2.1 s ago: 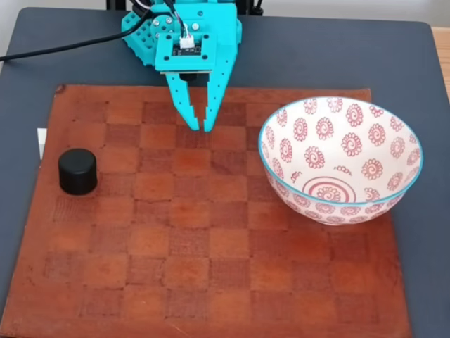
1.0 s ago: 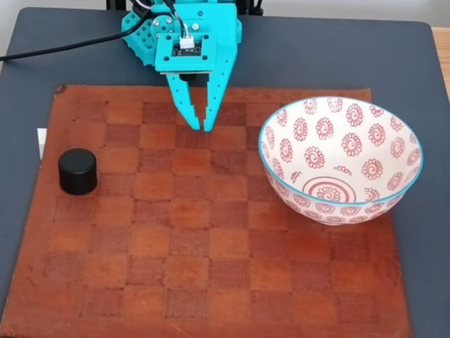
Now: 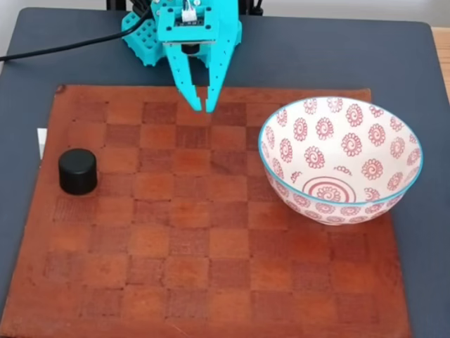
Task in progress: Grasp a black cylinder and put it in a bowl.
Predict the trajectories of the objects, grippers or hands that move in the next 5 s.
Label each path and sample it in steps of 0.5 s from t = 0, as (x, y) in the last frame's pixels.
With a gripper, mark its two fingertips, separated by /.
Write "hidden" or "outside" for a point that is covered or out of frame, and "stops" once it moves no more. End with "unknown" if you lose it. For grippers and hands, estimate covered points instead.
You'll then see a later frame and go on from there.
turquoise gripper: (198, 111)/(210, 112) (196, 96)/(207, 98) (187, 99)/(200, 100) (95, 130)/(156, 125) (61, 150)/(124, 145) (41, 168)/(113, 161) (33, 181)/(103, 172) (38, 178)/(100, 171) (43, 176)/(96, 170) (48, 174)/(94, 169) (54, 172)/(95, 167)

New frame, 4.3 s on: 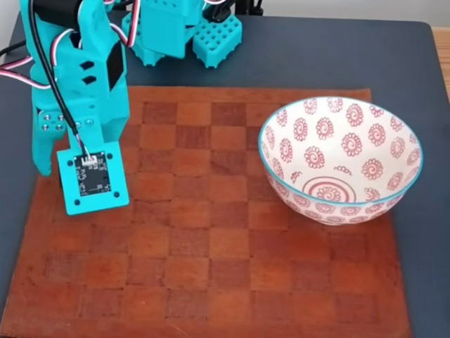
black cylinder: (77, 171) hidden hidden (94, 130) (207, 103) (300, 82) (346, 116) (334, 187) stops
turquoise gripper: (46, 175)/(94, 169) (51, 173)/(94, 168) (57, 171)/(95, 167) (72, 138)/(112, 134) (183, 115)/(227, 107) (274, 96)/(319, 84) (322, 131)/(365, 118) (302, 138)/(364, 120) (339, 122)/(355, 119) (281, 99)/(297, 98) (223, 75)/(238, 76)

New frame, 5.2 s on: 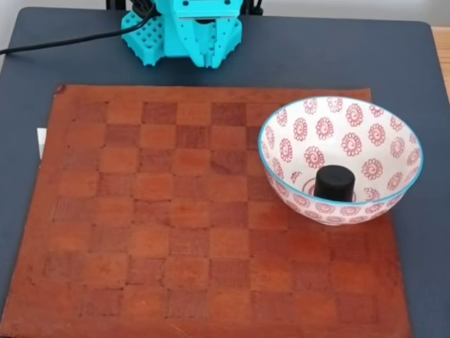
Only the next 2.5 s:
turquoise gripper: (200, 66)/(214, 68) (200, 90)/(213, 92) (199, 114)/(212, 116) (199, 129)/(212, 130) stops

